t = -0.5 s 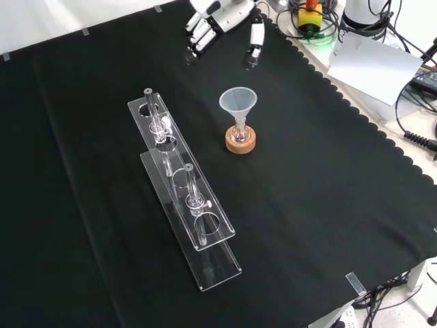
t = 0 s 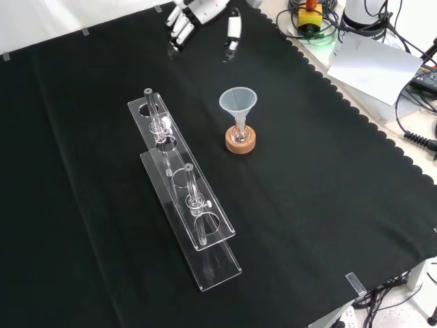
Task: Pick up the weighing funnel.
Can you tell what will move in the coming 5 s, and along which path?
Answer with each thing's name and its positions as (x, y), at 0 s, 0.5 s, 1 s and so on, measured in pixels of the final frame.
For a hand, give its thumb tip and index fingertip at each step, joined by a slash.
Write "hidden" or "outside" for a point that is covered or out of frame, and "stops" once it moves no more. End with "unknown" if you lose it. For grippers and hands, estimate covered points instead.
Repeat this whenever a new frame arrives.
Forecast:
white five-fingered robot hand: (227, 60)/(171, 55) (212, 68)/(162, 66) (197, 75)/(152, 76) (193, 82)/(149, 84) (191, 97)/(150, 98) (190, 107)/(152, 105) (190, 110)/(151, 108) (188, 113)/(150, 112) (185, 117)/(149, 116) (184, 119)/(148, 118) (183, 120)/(149, 119)

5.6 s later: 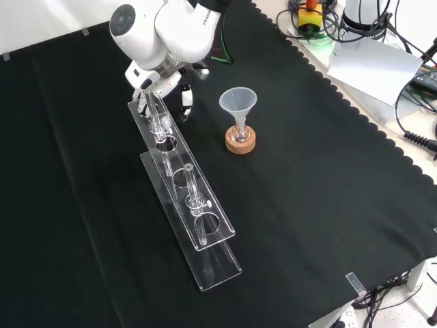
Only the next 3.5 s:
small glass weighing funnel with white powder: (166, 125) (166, 125) (166, 125) (166, 125) (166, 122) (163, 108) (163, 89) (164, 75)
white five-fingered robot hand: (182, 122)/(150, 121) (181, 123)/(152, 122) (180, 123)/(152, 122) (180, 124)/(152, 124) (180, 122)/(152, 121) (178, 107)/(148, 106) (178, 88)/(147, 86) (180, 75)/(148, 72)

